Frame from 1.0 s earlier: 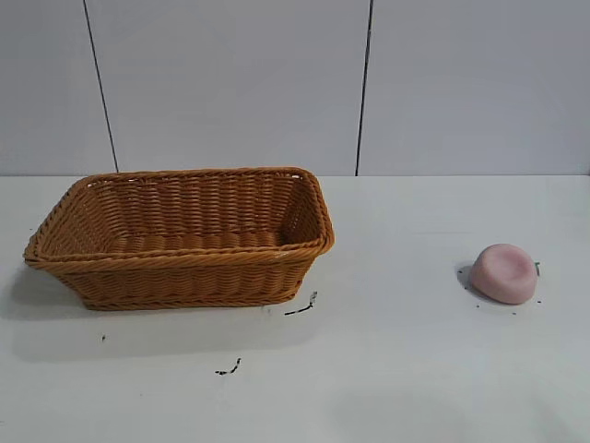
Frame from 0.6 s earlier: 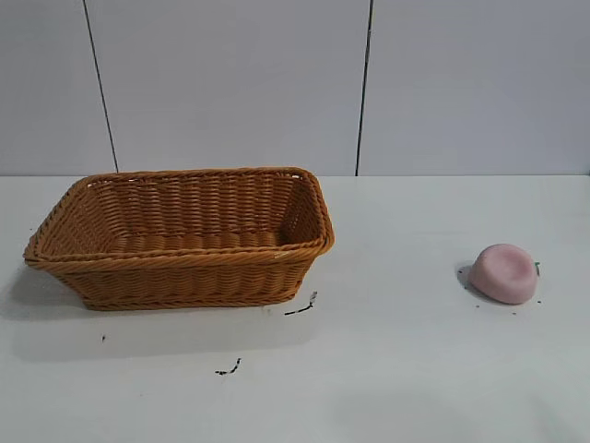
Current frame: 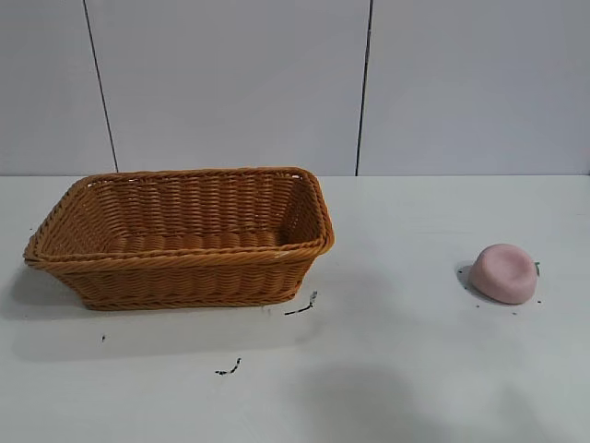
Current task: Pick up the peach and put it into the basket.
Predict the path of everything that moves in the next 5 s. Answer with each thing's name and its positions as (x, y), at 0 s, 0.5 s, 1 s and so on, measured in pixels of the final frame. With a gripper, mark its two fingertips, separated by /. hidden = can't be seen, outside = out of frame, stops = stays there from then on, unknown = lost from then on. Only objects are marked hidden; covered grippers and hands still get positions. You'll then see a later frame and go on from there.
pink peach: (503, 273) (503, 273) (503, 273) (503, 273) (503, 273) (504, 273) (509, 269) (510, 156) (394, 81) (241, 132) (223, 211)
black robot gripper: outside (561, 139)/(588, 143) (491, 200)/(585, 205) (482, 241)/(573, 245) (457, 265)/(543, 267) (467, 284)/(550, 284) (498, 281)/(524, 269) (501, 168)/(525, 156) (384, 93)/(406, 80) (231, 149)/(256, 135) (196, 232)/(242, 218)

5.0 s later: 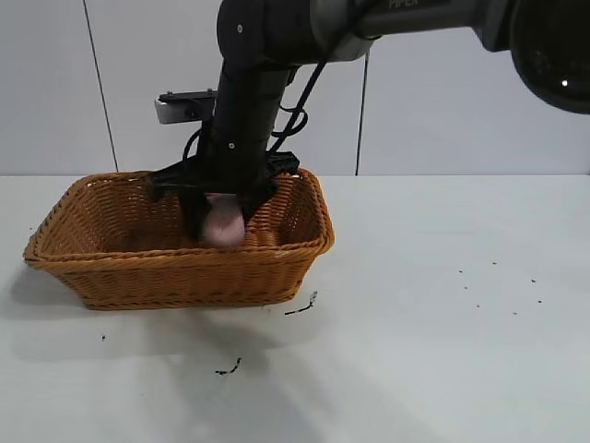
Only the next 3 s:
pink peach: (221, 218) (210, 237) stops
black robot gripper: (194, 239)/(241, 225) (198, 159)/(278, 148) (351, 102)/(423, 103) (446, 97)/(521, 101) (485, 24)/(577, 32) outside outside

